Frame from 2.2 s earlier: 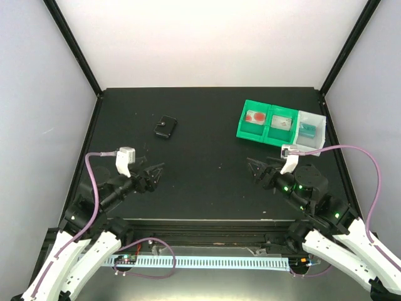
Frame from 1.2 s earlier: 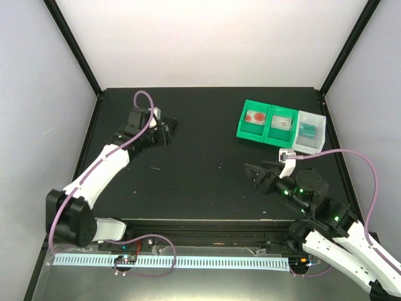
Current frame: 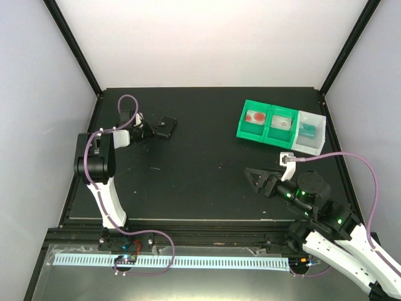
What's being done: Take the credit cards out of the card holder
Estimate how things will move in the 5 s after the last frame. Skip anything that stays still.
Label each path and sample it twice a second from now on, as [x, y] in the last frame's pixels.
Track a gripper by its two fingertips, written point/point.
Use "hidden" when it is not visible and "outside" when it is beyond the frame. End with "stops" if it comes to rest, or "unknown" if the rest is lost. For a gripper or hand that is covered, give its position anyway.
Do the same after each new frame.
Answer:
black card holder: [166, 127] [168, 126] [168, 133] [184, 154] [193, 168] [201, 181] [207, 189] [209, 189] [209, 188] [209, 187] [211, 190]
left gripper: [157, 130]/[155, 134] [157, 130]/[155, 133] [158, 135]/[157, 138] [173, 159]/[173, 161] [182, 172]/[181, 174] [191, 185]/[190, 187] [197, 194]/[196, 196] [200, 193]/[199, 197] [202, 192]/[201, 197] [203, 190]/[202, 195] [207, 188]/[206, 192]
right gripper: [245, 167]/[244, 172] [248, 170]/[247, 174] [254, 172]/[252, 176] [253, 173]/[253, 177] [243, 179]/[243, 183] [233, 186]/[233, 189] [223, 189]/[223, 193] [216, 190]/[216, 194] [213, 190]/[213, 193] [215, 188]/[215, 192] [216, 192]/[216, 195]

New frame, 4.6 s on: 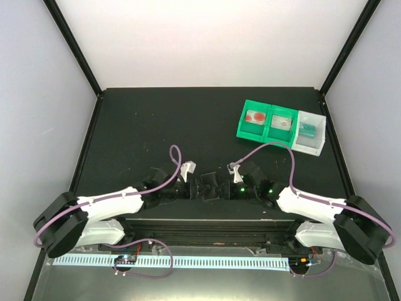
black card holder: [210, 187] [211, 191] [213, 195] [214, 196] stops
left gripper: [206, 187]/[204, 191] [208, 189]/[207, 193] [210, 193]/[209, 196] [212, 195]/[211, 198] [213, 196]/[212, 198] [214, 196]/[212, 199] [212, 194]/[211, 197] [206, 197]/[205, 199] stops
right gripper: [216, 188]/[216, 191] [216, 193]/[216, 196] [218, 197]/[218, 200] [220, 198]/[220, 201] [221, 199]/[221, 201] [222, 199]/[222, 201] [221, 199]/[221, 201] [225, 199]/[225, 202] [225, 197]/[225, 201] [218, 195]/[220, 199] [215, 194]/[217, 199]

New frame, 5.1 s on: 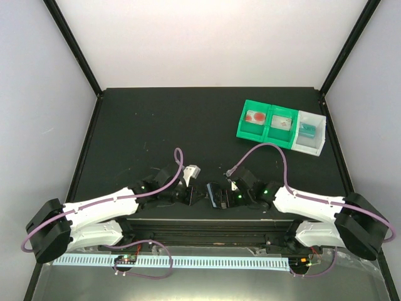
left gripper: [206, 194]/[206, 196] [206, 194]/[205, 196] [204, 196]/[203, 198] [196, 194]/[196, 196] [189, 193]/[189, 195] [189, 192]/[189, 194] [193, 191]/[193, 194] [197, 192]/[196, 194] [194, 189]/[194, 193] [200, 189]/[199, 192] [203, 192]/[202, 194]
right gripper: [214, 194]/[217, 199] [218, 194]/[220, 199] [223, 192]/[225, 197] [229, 193]/[229, 197] [230, 197]/[230, 200] [219, 189]/[222, 194] [213, 190]/[215, 194] [213, 194]/[214, 197] stops

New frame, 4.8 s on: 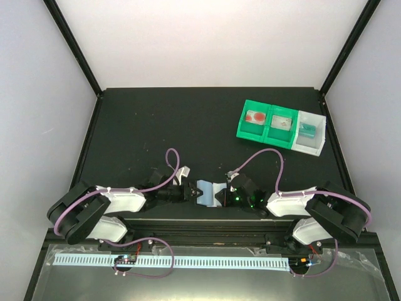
right gripper: [215, 195]/[215, 198] [214, 196]/[214, 198] [214, 197]/[214, 199] [213, 198]/[214, 200] [208, 197]/[212, 199] [203, 197]/[207, 200] [207, 197]/[210, 199] [211, 193]/[214, 197] [203, 196]/[207, 199] [203, 198]/[205, 201] [210, 195]/[211, 199]

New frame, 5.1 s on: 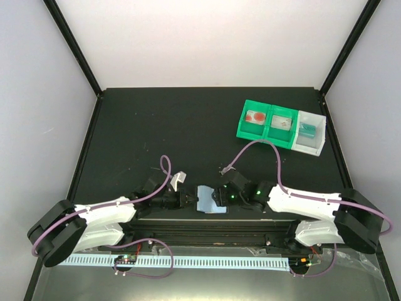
right gripper: [212, 194]/[214, 198] [201, 197]/[204, 200] [201, 198]/[204, 201] [202, 199]/[204, 201] [212, 196]/[213, 199] [201, 197]/[205, 200] [198, 200]/[202, 202] [201, 199]/[204, 201] [199, 199]/[203, 201] [198, 201]/[202, 203] [206, 199]/[208, 201]

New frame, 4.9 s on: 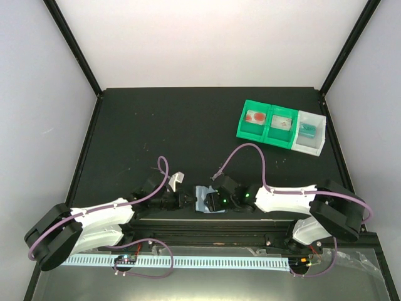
right gripper: [204, 201]/[206, 203] [214, 193]/[216, 197] [201, 198]/[204, 200] [198, 200]/[201, 202] [202, 201]/[204, 203] [205, 197]/[208, 200] [204, 195]/[210, 199] [200, 201]/[203, 203] [199, 201]/[202, 203] stops

